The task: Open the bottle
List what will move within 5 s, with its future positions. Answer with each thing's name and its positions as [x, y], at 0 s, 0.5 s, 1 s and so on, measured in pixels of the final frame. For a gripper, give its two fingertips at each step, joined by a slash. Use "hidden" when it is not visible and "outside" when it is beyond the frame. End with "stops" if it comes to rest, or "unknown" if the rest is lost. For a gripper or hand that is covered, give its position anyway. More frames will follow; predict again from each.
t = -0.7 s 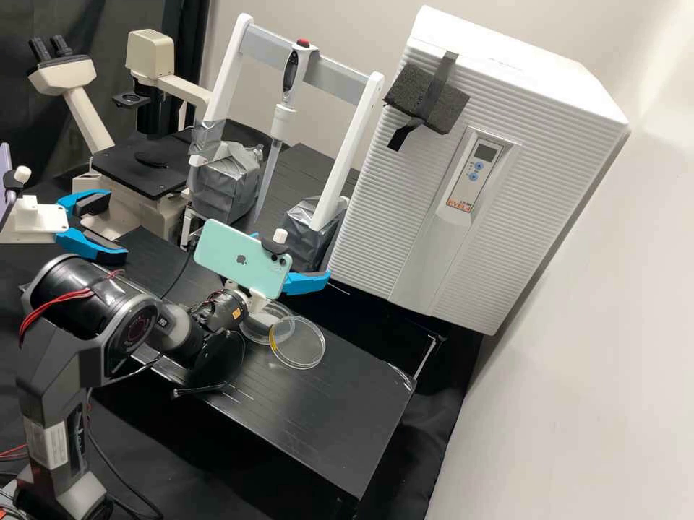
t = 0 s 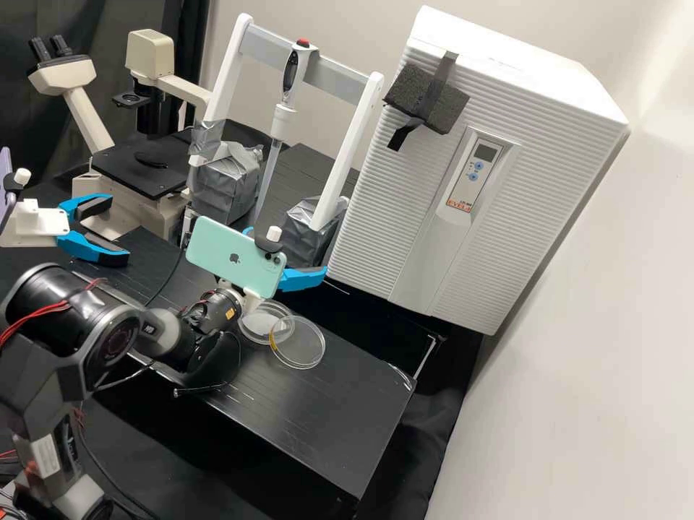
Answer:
robot's right gripper: [327, 274]/[243, 227] [293, 241]/[196, 203] [271, 236]/[172, 210] [267, 248]/[170, 223] [235, 239]/[210, 232] [238, 239]/[213, 232] [241, 235]/[216, 228] [276, 250]/[184, 226] [250, 238]/[226, 231] stops

